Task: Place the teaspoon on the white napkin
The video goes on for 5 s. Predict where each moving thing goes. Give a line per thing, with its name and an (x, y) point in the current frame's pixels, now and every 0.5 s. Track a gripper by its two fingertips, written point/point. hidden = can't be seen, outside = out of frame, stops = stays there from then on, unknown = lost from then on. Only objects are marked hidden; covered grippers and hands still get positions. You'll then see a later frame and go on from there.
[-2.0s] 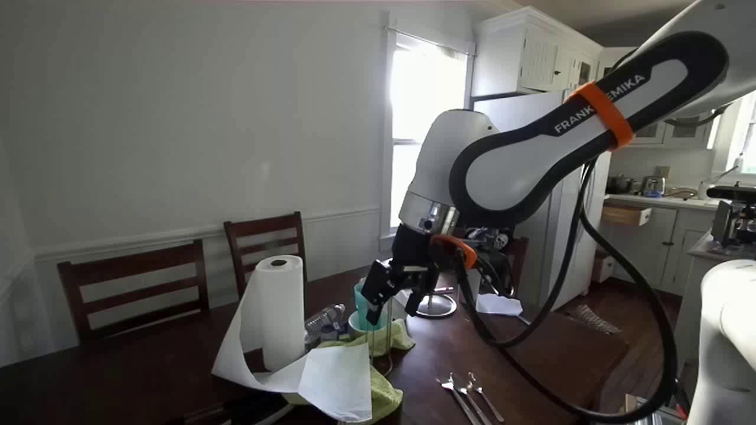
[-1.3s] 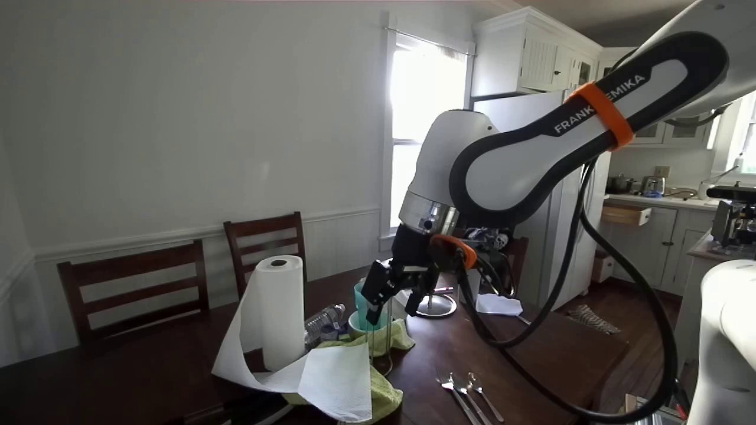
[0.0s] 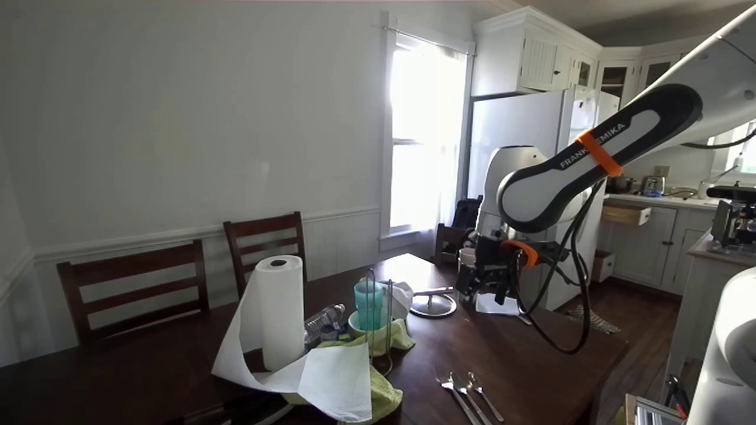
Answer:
gripper: (497, 302)/(467, 308) (520, 332)/(490, 341) (524, 344)/(493, 353) (535, 362)/(503, 372) (544, 379)/(511, 392) (533, 382)/(500, 392) (522, 394)/(488, 399) (506, 397)/(482, 399) (498, 398)/(478, 399) (486, 399)/(481, 399) (487, 388)/(484, 388)

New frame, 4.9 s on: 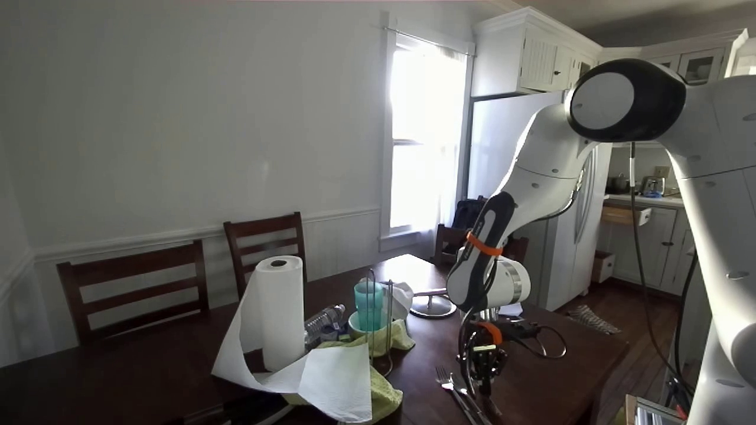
metal teaspoon: (484, 393) (490, 350) (494, 318) (515, 309) (515, 307) (510, 306) (504, 306) (501, 310) (498, 313) stops
gripper: (486, 392)/(483, 393) (491, 351)/(489, 353) (496, 319)/(494, 320) (516, 305)/(515, 306) (515, 306)/(513, 307) (510, 303)/(509, 304) (507, 307)/(506, 309) (504, 310)/(504, 311) (508, 307)/(502, 315) (510, 303)/(498, 318) (508, 290)/(490, 303)

